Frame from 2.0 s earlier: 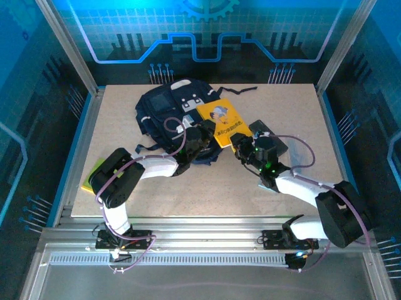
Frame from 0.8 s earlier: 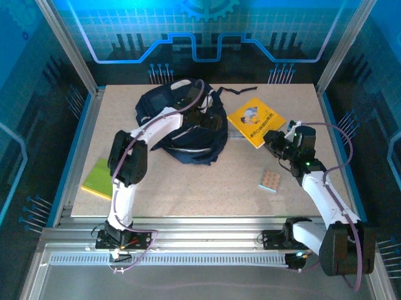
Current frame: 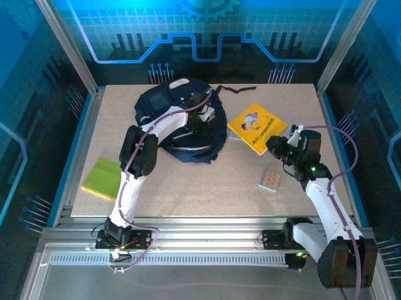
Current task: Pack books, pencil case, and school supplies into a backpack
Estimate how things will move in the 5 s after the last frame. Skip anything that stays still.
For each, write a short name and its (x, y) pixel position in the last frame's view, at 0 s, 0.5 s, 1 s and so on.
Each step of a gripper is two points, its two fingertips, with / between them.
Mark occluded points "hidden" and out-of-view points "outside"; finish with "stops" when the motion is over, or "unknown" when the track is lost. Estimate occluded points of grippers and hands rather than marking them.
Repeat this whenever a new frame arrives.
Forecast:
yellow book: (258, 129) (256, 131) (218, 139) (194, 122) hidden hidden hidden hidden hidden hidden hidden
green notebook with yellow spine: (112, 181) (112, 181) (112, 181) (112, 181) (112, 181) (112, 181) (112, 181) (112, 181) (112, 181) (112, 182) (137, 157)
left gripper: (206, 129)/(204, 133) (200, 111)/(199, 115) (197, 100)/(195, 105) (199, 100)/(197, 105) (199, 101)/(196, 107) (196, 106)/(191, 115) (164, 136)/(161, 146) (131, 165)/(126, 181) (117, 174)/(111, 194) (117, 179)/(113, 185) (130, 159)/(128, 165)
right gripper: (268, 141)/(269, 146) (267, 143)/(268, 148) (232, 145)/(232, 150) (202, 127)/(203, 132) (201, 127)/(203, 133) (216, 131)/(218, 139) (192, 142)/(196, 150) (173, 153)/(178, 160) (160, 156)/(165, 163) (150, 156)/(154, 164) (150, 156)/(155, 164)

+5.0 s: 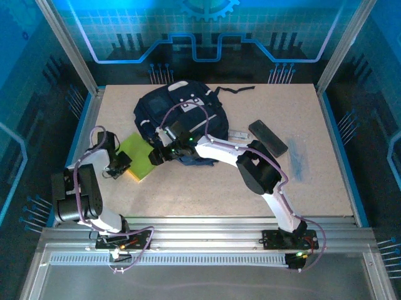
green notebook with yellow spine: (137, 157) (138, 156) (139, 156) (139, 156) (136, 156) (135, 156) (137, 152) (138, 147) (142, 136) (151, 136) (150, 135)
left gripper: (130, 159)/(128, 165) (130, 157)/(128, 163) (131, 155)/(129, 161) (132, 154)/(129, 160) (132, 154)/(129, 160) (132, 154)/(130, 160) (133, 150)/(131, 156) (134, 145)/(133, 150) (135, 136)/(136, 141) (145, 136)/(147, 141) (140, 137)/(141, 142)
right gripper: (150, 156)/(155, 164) (151, 156)/(156, 164) (152, 156)/(156, 164) (151, 157)/(156, 165) (147, 157)/(157, 164) (145, 154)/(154, 160) (147, 148)/(154, 154) (149, 142)/(155, 148) (157, 128)/(164, 136) (171, 130)/(182, 138) (170, 128)/(185, 137)

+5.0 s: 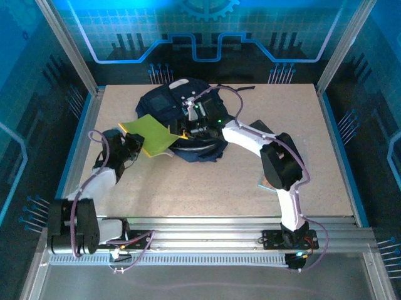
green notebook with yellow spine: (150, 135) (160, 126) (164, 122) (167, 121) (169, 119) (178, 121) (218, 117) (257, 123) (266, 132) (248, 131) (219, 126)
left gripper: (140, 137)/(141, 142) (155, 126)/(156, 131) (161, 123)/(162, 128) (164, 122)/(165, 127) (167, 121)/(169, 126) (173, 122)/(174, 127) (196, 114)/(194, 122) (214, 121)/(210, 131) (215, 130)/(211, 137) (209, 125)/(207, 129) (205, 114)/(203, 118)
right gripper: (170, 128)/(185, 137) (174, 130)/(191, 144) (181, 127)/(194, 144) (188, 123)/(196, 142) (195, 119)/(199, 139) (196, 124)/(198, 134) (230, 121)/(231, 126) (266, 126)/(267, 131) (276, 135)/(277, 140) (258, 135)/(259, 140) (229, 130)/(230, 135)

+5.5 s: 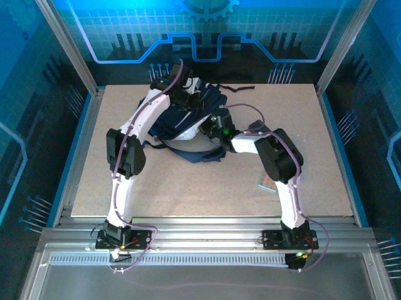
navy blue backpack: (185, 119) (187, 119) (187, 120) (187, 120) (185, 122) (183, 124) (180, 126) (185, 126) (190, 126) stops
small white stationery box: hidden (239, 139) (239, 139) (241, 139) hidden hidden hidden hidden (251, 135) stops
left gripper: (200, 103)/(199, 107) (202, 101)/(200, 106) (197, 99)/(192, 111) (152, 120)/(151, 127) (156, 129)/(155, 135) (160, 137)/(160, 142) (164, 146)/(164, 150) (167, 144)/(168, 149) (170, 143)/(172, 148) (171, 142)/(172, 146) (171, 138)/(172, 142)
right gripper: (200, 125)/(201, 131) (214, 111)/(215, 122) (238, 123)/(239, 131) (232, 130)/(234, 139) (223, 133)/(225, 142) (213, 136)/(216, 145) (204, 139)/(207, 149) (190, 148)/(194, 158) (176, 157)/(180, 168) (183, 157)/(186, 167) (195, 153)/(201, 164)

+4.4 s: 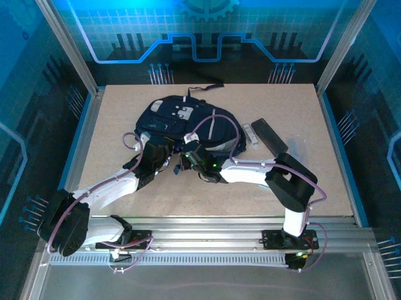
navy blue backpack: (190, 127) (191, 125) (189, 121) (195, 124) (196, 123) (196, 123) (195, 123) (193, 122) (188, 122) (186, 117) (184, 116)
left gripper: (171, 142)/(172, 147) (172, 139)/(173, 143) (167, 134)/(168, 138) (175, 135)/(176, 139) (175, 135)/(177, 139) (176, 134)/(177, 139) (176, 134)/(177, 138) (177, 133)/(178, 137) (173, 130)/(174, 134) (166, 125)/(167, 129) (164, 116)/(162, 126)
right gripper: (181, 158)/(183, 168) (192, 152)/(198, 164) (207, 156)/(211, 165) (185, 156)/(190, 165) (185, 153)/(190, 162) (185, 150)/(189, 159) (184, 148)/(188, 157) (189, 146)/(192, 152) (195, 144)/(197, 149) (217, 144)/(220, 149) (197, 144)/(203, 147)

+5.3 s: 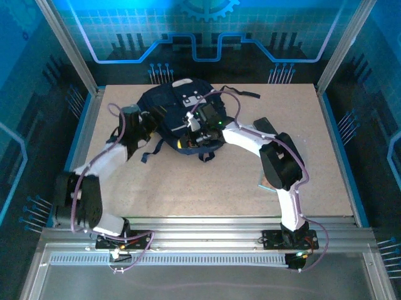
navy blue backpack: (182, 116) (184, 117) (185, 118) (185, 118) (181, 117) (175, 117) (178, 118) (179, 122) (173, 125) (172, 127) (171, 130)
left gripper: (164, 110)/(160, 125) (170, 131)/(169, 140) (170, 134)/(168, 143) (165, 123)/(159, 138) (159, 126)/(151, 147) (156, 144)/(150, 166) (160, 147)/(159, 154) (155, 146)/(154, 154) (151, 149)/(150, 157) (158, 139)/(157, 150) (168, 124)/(169, 134)
right gripper: (179, 143)/(187, 146) (184, 151)/(192, 154) (192, 152)/(200, 155) (204, 147)/(210, 151) (196, 144)/(202, 149) (170, 146)/(177, 151) (181, 152)/(186, 157) (205, 147)/(210, 151) (214, 138)/(218, 143) (209, 131)/(213, 137) (200, 122)/(202, 129)

